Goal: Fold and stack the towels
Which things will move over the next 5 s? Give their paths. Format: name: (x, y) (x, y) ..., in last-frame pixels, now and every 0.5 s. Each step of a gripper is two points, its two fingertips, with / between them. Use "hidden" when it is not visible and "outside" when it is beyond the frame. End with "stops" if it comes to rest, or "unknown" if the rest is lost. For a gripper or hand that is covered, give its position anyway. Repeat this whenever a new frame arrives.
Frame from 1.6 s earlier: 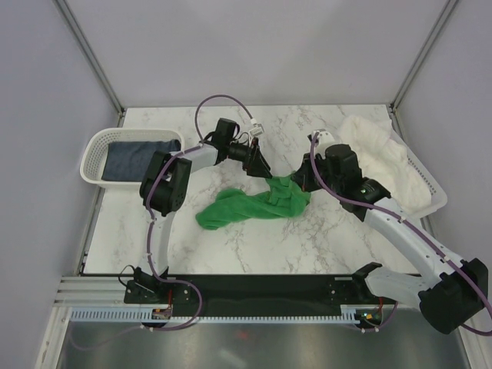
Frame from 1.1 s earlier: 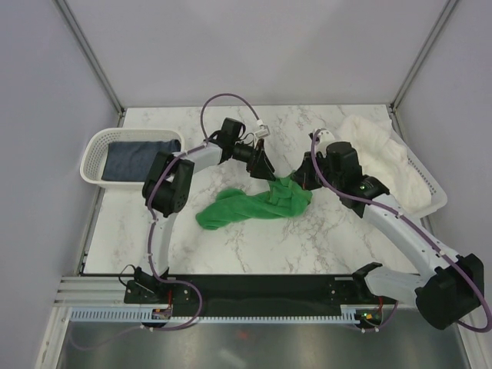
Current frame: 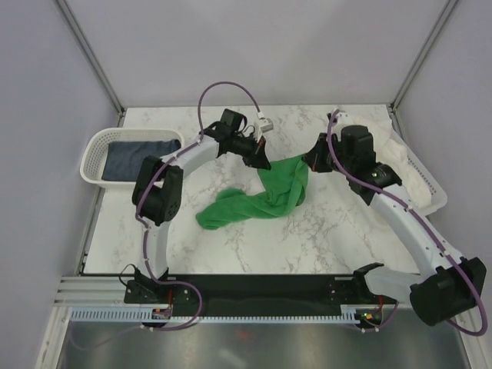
green towel: (260, 195) (257, 134) (266, 127) (275, 166) (271, 180) (270, 182) (275, 173) (275, 188) stops
robot's left gripper: (271, 168)/(271, 168) (229, 49)/(229, 49) (228, 98)/(228, 98) (227, 100)/(227, 100) (234, 113)/(234, 113) (232, 109)/(232, 109) (240, 105)/(240, 105) (238, 135)/(238, 135) (242, 131)/(242, 131) (241, 130)/(242, 131) (230, 133)/(237, 134)
robot's right gripper: (303, 157)/(303, 157) (300, 44)/(300, 44) (312, 90)/(312, 90) (314, 89)/(314, 89) (287, 109)/(287, 109) (285, 104)/(285, 104) (292, 92)/(292, 92) (282, 131)/(282, 131) (279, 131)/(283, 131) (273, 136)/(273, 136) (278, 134)/(278, 134)

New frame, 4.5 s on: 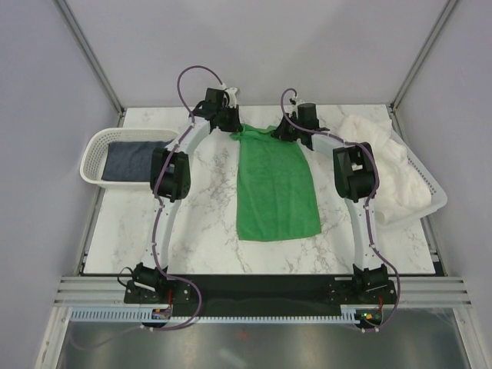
green towel: (275, 187) (275, 187) (275, 187) (275, 187) (275, 187) (275, 187) (277, 166) (280, 165) (280, 183) (264, 182) (267, 174)
robot's left gripper: (241, 130)/(242, 130) (230, 133)/(237, 134) (233, 138)/(240, 139) (231, 137)/(238, 139) (229, 140)/(235, 142) (230, 142)/(230, 142) (236, 104)/(236, 104) (225, 127)/(225, 127) (213, 117)/(213, 117) (220, 113)/(220, 113) (230, 103)/(230, 103)
robot's right gripper: (274, 135)/(274, 135) (278, 134)/(278, 134) (278, 135)/(278, 135) (276, 135)/(279, 136) (275, 135)/(278, 135) (280, 133)/(280, 133) (309, 97)/(309, 97) (347, 135)/(347, 135) (331, 108)/(331, 108) (295, 125)/(295, 125) (302, 105)/(302, 105)

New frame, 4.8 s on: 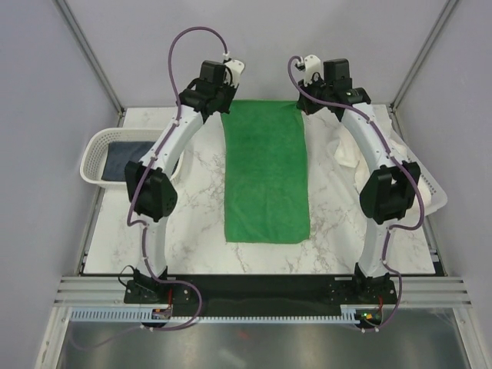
green towel: (267, 172) (267, 178) (268, 188) (267, 201) stops
robot's left gripper: (227, 103)/(227, 103) (233, 101)/(233, 101) (231, 127)/(231, 127) (227, 166)/(227, 166) (230, 189)/(230, 189) (229, 203)/(229, 203) (232, 218)/(232, 218) (225, 225)/(233, 229) (213, 180)/(225, 182) (222, 177)/(235, 177) (231, 168)/(231, 168)
robot's right gripper: (299, 106)/(299, 106) (304, 110)/(304, 110) (303, 129)/(303, 129) (302, 169)/(302, 169) (304, 201)/(304, 201) (303, 208)/(303, 208) (304, 228)/(304, 228) (302, 232)/(311, 232) (300, 194)/(311, 195) (305, 184)/(315, 186) (298, 171)/(298, 171)

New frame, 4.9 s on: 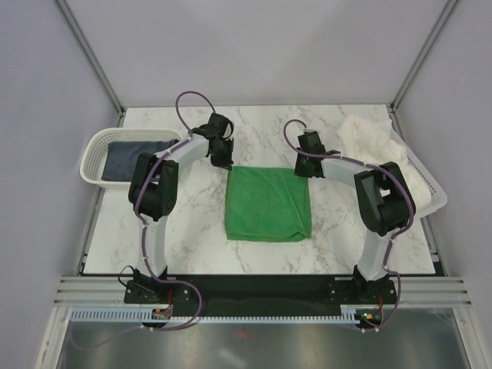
green towel: (268, 204) (268, 200) (268, 197) (268, 197) (267, 192) (266, 188) stops
robot's left gripper: (231, 168)/(231, 168) (227, 153)/(227, 153) (220, 162)/(228, 162) (227, 163)/(227, 163) (226, 159)/(226, 159) (222, 156)/(224, 155) (212, 148)/(224, 147) (226, 207)/(233, 206) (233, 211)/(240, 210) (241, 216)/(247, 215) (241, 217)/(247, 216)
robot's right gripper: (299, 173)/(299, 173) (291, 155)/(298, 155) (298, 160)/(303, 160) (301, 163)/(306, 164) (300, 158)/(300, 158) (301, 150)/(301, 150) (306, 148)/(313, 149) (306, 196)/(311, 197) (309, 199)/(314, 200) (303, 197)/(307, 198) (303, 199)/(304, 199)

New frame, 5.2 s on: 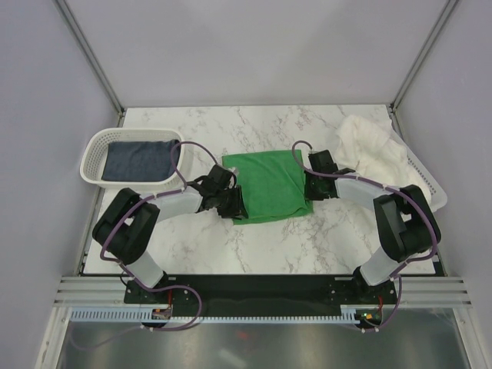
robot's left gripper: (241, 217)/(247, 216) (241, 217)/(246, 216) (239, 217)/(245, 216) (239, 217)/(245, 216) (238, 219)/(246, 218) (238, 223)/(245, 222) (232, 217)/(242, 216) (230, 221)/(238, 220) (229, 218)/(236, 218) (233, 216)/(236, 216) (235, 214)/(235, 214)
robot's right gripper: (307, 198)/(307, 198) (311, 195)/(311, 195) (311, 194)/(311, 194) (313, 199)/(313, 199) (309, 190)/(315, 191) (310, 209)/(314, 210) (315, 212)/(315, 212) stops

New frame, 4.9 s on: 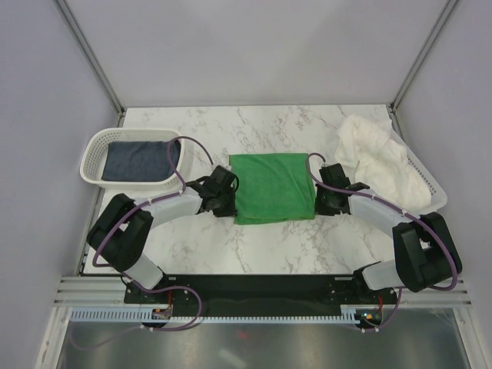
green towel: (272, 188) (272, 188) (271, 190) (270, 192) (270, 192) (270, 192) (270, 192) (271, 184) (271, 145) (271, 143) (264, 157)
robot's left gripper: (235, 214)/(235, 214) (234, 212)/(234, 212) (234, 219)/(234, 219) (225, 188)/(236, 186) (223, 164)/(233, 161) (225, 166)/(234, 164) (223, 165)/(233, 163) (230, 161)/(230, 161) (215, 110)/(215, 110) (215, 119)/(215, 119) (212, 139)/(212, 139)
robot's right gripper: (317, 213)/(317, 213) (317, 209)/(317, 209) (318, 211)/(318, 211) (297, 159)/(305, 160) (294, 154)/(305, 154) (298, 157)/(307, 157) (297, 156)/(304, 157) (300, 155)/(300, 155) (326, 108)/(326, 108) (324, 107)/(324, 107) (317, 124)/(317, 124)

